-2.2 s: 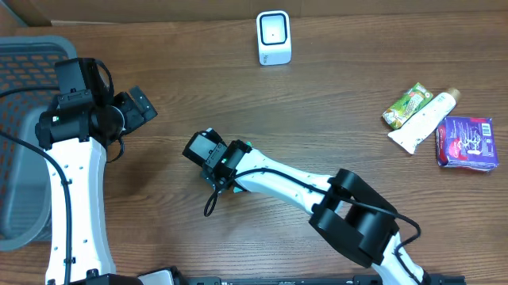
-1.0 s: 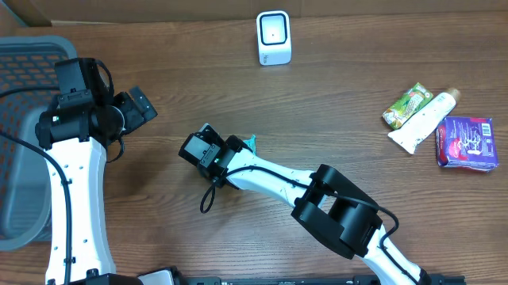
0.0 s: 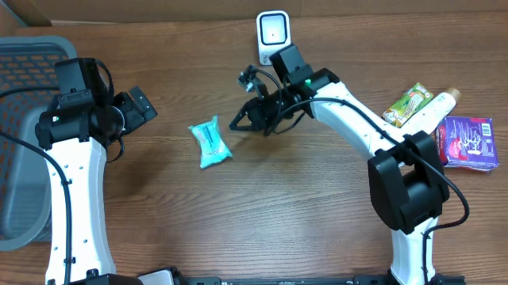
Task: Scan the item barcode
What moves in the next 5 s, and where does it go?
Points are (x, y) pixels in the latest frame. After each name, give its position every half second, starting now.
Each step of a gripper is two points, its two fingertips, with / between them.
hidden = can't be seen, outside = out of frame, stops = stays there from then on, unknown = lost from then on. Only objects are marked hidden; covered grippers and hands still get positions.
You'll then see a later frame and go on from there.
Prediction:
teal wipes packet: (210, 142) hidden hidden hidden (207, 142) (207, 142) hidden hidden (240, 151) (242, 146) (256, 149)
robot's right gripper: (232, 130)/(232, 130) (219, 154)/(242, 137) (194, 160)/(214, 131) (195, 153)/(213, 123) (189, 169)/(201, 140) (199, 157)/(209, 138) (215, 154)/(224, 135) (227, 141)/(227, 141) (223, 161)/(223, 161) (245, 142)/(245, 142) (254, 147)/(254, 147)

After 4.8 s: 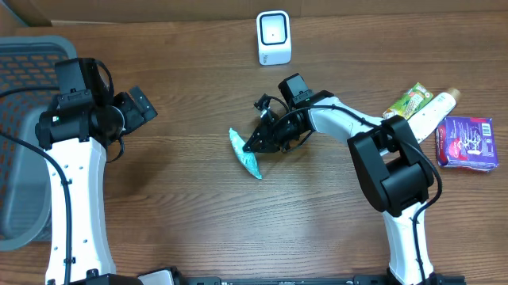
teal wipes packet: (245, 154) (267, 145) (266, 145) (266, 145) (268, 144) (270, 143) (276, 143) (283, 143) (284, 143) (283, 144) (272, 148)
robot's right gripper: (244, 151)/(244, 151) (280, 136)/(289, 136) (256, 130)/(277, 125) (228, 169)/(246, 160) (225, 150)/(239, 137) (234, 149)/(247, 135) (278, 125)/(297, 120) (313, 104)/(338, 100) (301, 131)/(318, 128) (290, 139)/(302, 139) (278, 142)/(282, 143)

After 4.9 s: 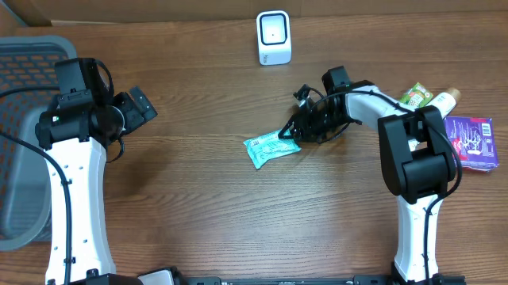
teal wipes packet: (271, 148) (272, 146) (291, 105) (292, 67) (293, 29) (294, 9) (293, 22) (290, 26) (288, 25) (287, 19) (291, 13)
robot's right gripper: (278, 140)/(283, 141) (283, 142)/(283, 142) (304, 102)/(304, 102) (321, 30)/(321, 30) outside (295, 17)/(295, 17) (292, 28)/(292, 28) (289, 30)/(289, 30) (287, 33)/(287, 33) (283, 28)/(283, 28) (298, 18)/(298, 18)

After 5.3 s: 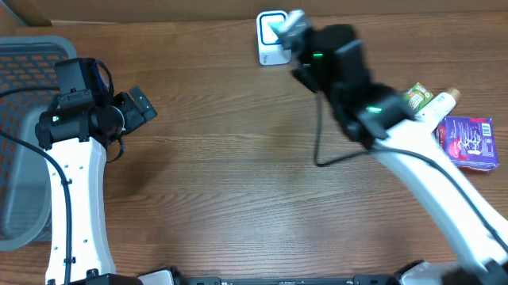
teal wipes packet: (289, 32) (402, 85) (433, 137) (425, 156) (425, 156) (425, 156) (425, 156) hidden (427, 154) stops
robot's right gripper: (320, 41)/(320, 41) (444, 103)/(444, 103) (435, 105)/(459, 129) (420, 93)/(451, 115) (382, 110)/(420, 116) (375, 137)/(414, 140) (372, 140)/(411, 145) (377, 137)/(421, 127) (374, 151)/(420, 131) (365, 163)/(411, 144) (370, 162)/(418, 145)

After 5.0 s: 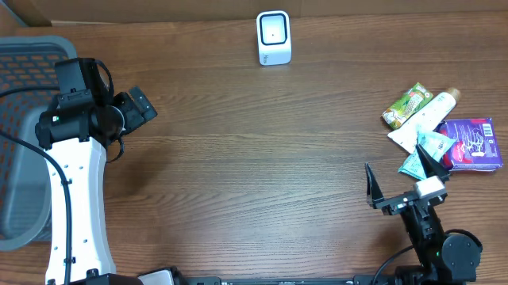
robot's left gripper: (111, 130)/(147, 106) (111, 130)/(147, 106) (111, 130)/(147, 106) (111, 130)/(147, 106) (111, 130)/(147, 106) (112, 116)/(152, 96) (137, 128)/(183, 131) (152, 153)/(197, 163) (153, 162)/(196, 171) stops
robot's right gripper: (371, 162)/(418, 146) (369, 163)/(417, 148) (361, 169)/(404, 155) (365, 168)/(408, 155) stops

